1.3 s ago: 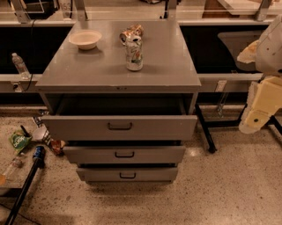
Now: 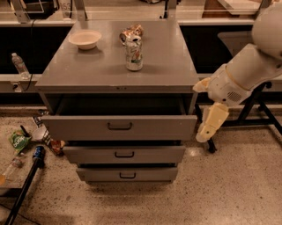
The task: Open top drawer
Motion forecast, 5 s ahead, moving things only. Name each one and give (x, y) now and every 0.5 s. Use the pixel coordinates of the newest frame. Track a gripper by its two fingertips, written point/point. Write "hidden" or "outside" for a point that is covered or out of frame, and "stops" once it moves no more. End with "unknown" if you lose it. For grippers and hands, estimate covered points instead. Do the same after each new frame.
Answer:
grey top drawer: (120, 118) (120, 118) (120, 118) (120, 118) (120, 118) (120, 118) (120, 121) (119, 125) (119, 127) stops
robot gripper: (193, 89)/(200, 140) (177, 97)/(188, 146) (168, 101)/(181, 148) (162, 102)/(176, 147) (157, 104)/(171, 146) (156, 112)/(164, 142) (158, 120)/(163, 137) (162, 130)/(165, 137) (165, 132)/(168, 139) (171, 134)/(173, 138) (172, 128)/(175, 131)

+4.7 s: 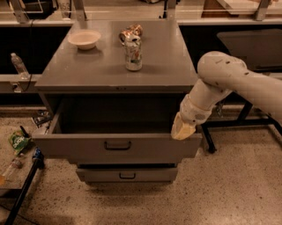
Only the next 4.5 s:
grey top drawer: (118, 127) (118, 127) (118, 127) (118, 127) (118, 127) (118, 130) (117, 135) (117, 139) (116, 142) (116, 143)
robot gripper: (172, 134)/(175, 138) (172, 124)/(175, 128) (170, 123)/(172, 126) (158, 125)/(160, 128) (151, 127)/(153, 130) (149, 135)/(152, 138) (151, 142)/(154, 145) (154, 149)/(157, 152) (159, 159)/(162, 162) (164, 149)/(167, 152)

